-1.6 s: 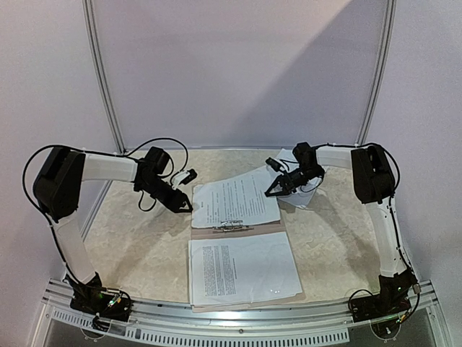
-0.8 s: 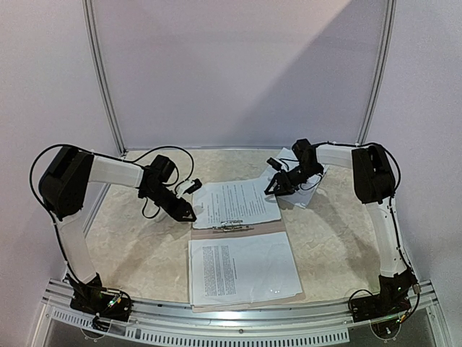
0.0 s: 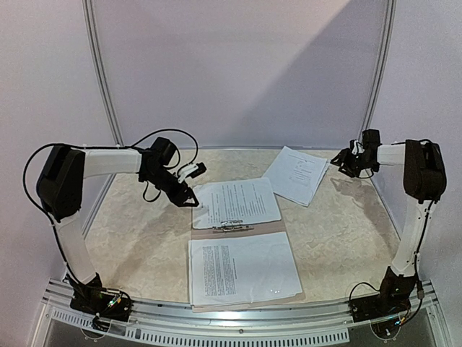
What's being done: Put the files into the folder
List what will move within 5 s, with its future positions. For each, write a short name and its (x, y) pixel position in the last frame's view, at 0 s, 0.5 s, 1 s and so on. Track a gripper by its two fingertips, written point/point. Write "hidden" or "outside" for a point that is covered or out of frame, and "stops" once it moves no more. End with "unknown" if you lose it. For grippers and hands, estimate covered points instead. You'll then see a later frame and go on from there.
white sheet with sparse form text: (296, 175) (296, 175) (296, 175) (291, 177) (284, 179) (293, 167) (311, 146) (313, 146) (308, 155) (311, 156) (294, 160)
robot's left gripper: (192, 197)/(198, 205) (195, 191)/(201, 199) (196, 193)/(202, 201) (197, 198)/(203, 206) (197, 198)/(202, 206) (196, 195)/(202, 204) (188, 192)/(193, 202) (179, 194)/(184, 204) (188, 195)/(193, 206) (191, 196)/(196, 207) (197, 133)/(203, 159)
robot's right gripper: (330, 161)/(337, 168) (326, 152)/(331, 159) (323, 154)/(325, 156) (319, 156)/(320, 158) (309, 156)/(311, 158) (304, 156)/(304, 156) (327, 97)/(327, 97) (319, 102)/(319, 102) (321, 104)/(321, 104) (320, 107)/(320, 107) (285, 120)/(285, 120)

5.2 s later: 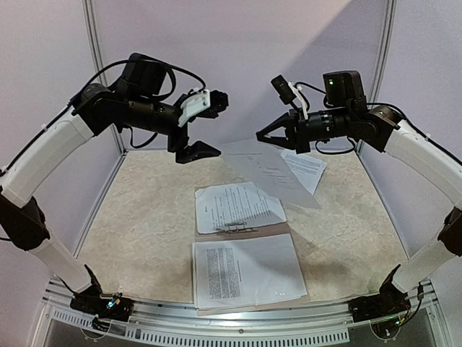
white sheet with sparse form text: (269, 173) (260, 190) (233, 154) (215, 119) (211, 103) (223, 112) (223, 144) (226, 174) (233, 191) (235, 194) (236, 197)
robot's left gripper: (216, 117)/(219, 154) (234, 164)/(234, 164) (203, 124)/(203, 125) (170, 80)/(170, 81) (163, 79)/(163, 79) (170, 89)/(170, 89) (166, 114)/(171, 120) (190, 169)/(190, 169) (199, 188)/(199, 188) (203, 190)/(203, 190) (205, 192)/(205, 192)
robot's right gripper: (258, 137)/(258, 137) (253, 136)/(253, 136) (275, 139)/(285, 124) (282, 154)/(289, 142) (265, 151)/(269, 136) (267, 135)/(267, 135) (261, 131)/(261, 131) (259, 168)/(259, 168) (262, 185)/(262, 185) (264, 187)/(264, 187) (265, 192)/(265, 192)

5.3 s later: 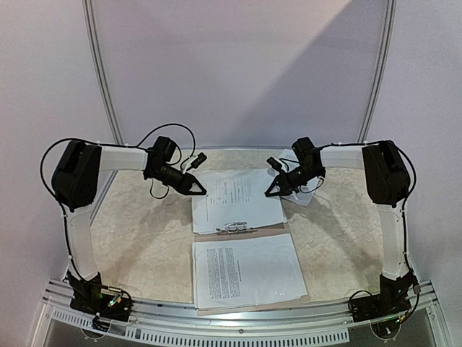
robot's left gripper: (205, 192)/(205, 192) (207, 193)/(207, 193) (205, 193)/(208, 195) (199, 197)/(203, 201) (193, 195)/(199, 201) (188, 193)/(192, 196) (187, 207)/(190, 210) (191, 206)/(194, 210) (194, 212)/(197, 216) (195, 213)/(197, 217) (193, 201)/(196, 207)
robot's right gripper: (267, 195)/(267, 195) (268, 196)/(268, 196) (271, 197)/(271, 197) (269, 199)/(273, 199) (271, 193)/(286, 193) (288, 193)/(292, 193) (292, 202)/(292, 202) (284, 206)/(284, 206) (279, 205)/(279, 205) (281, 207)/(281, 207) (299, 178)/(310, 178)

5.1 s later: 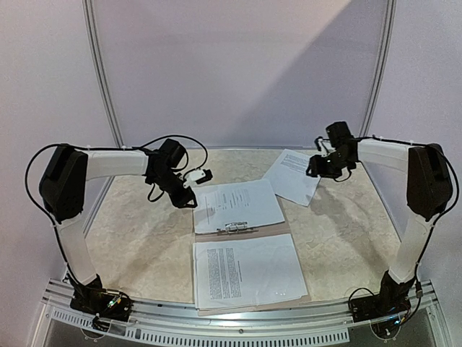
white sheet with dense paragraphs: (294, 178) (294, 178) (294, 178) (292, 177) (308, 141) (277, 141) (223, 193) (218, 196) (215, 190) (214, 165) (214, 146)
robot's left gripper: (192, 199)/(195, 206) (179, 185)/(186, 197) (180, 186)/(186, 198) (180, 186)/(186, 198) (173, 174)/(180, 189) (156, 158)/(164, 182) (151, 137)/(155, 171) (185, 186)/(184, 197) (178, 173)/(178, 173) (169, 144)/(169, 144) (168, 139)/(168, 139)
robot's right gripper: (307, 173)/(320, 174) (326, 169)/(334, 179) (319, 161)/(324, 173) (309, 166)/(310, 169) (317, 142)/(317, 143) (269, 116)/(269, 116) (218, 181)/(218, 180) (214, 187)/(214, 186) (219, 188)/(229, 162) (265, 180)/(278, 158) (266, 164)/(271, 153)

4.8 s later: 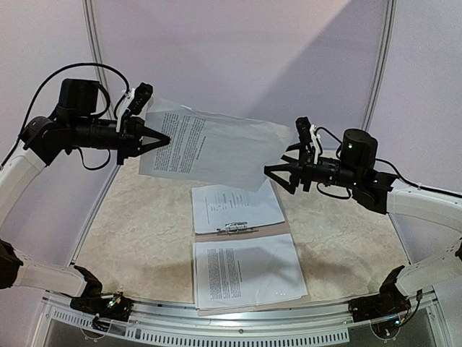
white sheet with dense paragraphs: (214, 147) (218, 144) (224, 150) (229, 162) (233, 172) (235, 180) (237, 188) (238, 196) (239, 198) (242, 199) (240, 203)
robot's left gripper: (169, 139)/(169, 139) (171, 139)/(171, 141) (180, 150)/(183, 155) (185, 159)/(187, 162) (190, 173)/(190, 173) (195, 177)/(195, 177) (198, 187)/(198, 187) (200, 191)/(200, 191) (200, 194)/(200, 194) (198, 196)/(198, 196) (193, 196)/(196, 197)
robot's right gripper: (265, 171)/(275, 153) (269, 156)/(269, 156) (268, 151)/(268, 151) (269, 162)/(269, 162) (271, 168)/(271, 168) (273, 179)/(273, 179) (273, 185)/(273, 185) (275, 191)/(275, 191) (275, 195)/(275, 195) (277, 197)/(277, 197) (276, 200)/(276, 200)

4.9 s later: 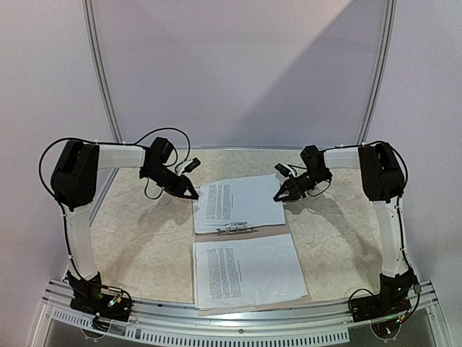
robot's left gripper: (194, 196)/(197, 197) (188, 199)/(195, 200) (190, 199)/(197, 199) (190, 198)/(197, 199) (182, 189)/(189, 192) (186, 186)/(193, 192) (192, 185)/(199, 191) (190, 187)/(197, 195) (182, 198)/(189, 206) (191, 208)/(197, 218) (194, 210)/(199, 220)
robot's right gripper: (276, 199)/(276, 199) (275, 201)/(275, 201) (272, 200)/(273, 201) (276, 194)/(283, 194) (291, 184)/(293, 184) (284, 189)/(285, 189) (281, 190)/(282, 190) (285, 193)/(286, 193) (292, 195)/(295, 194) (289, 211)/(291, 210) (289, 211)/(291, 211)

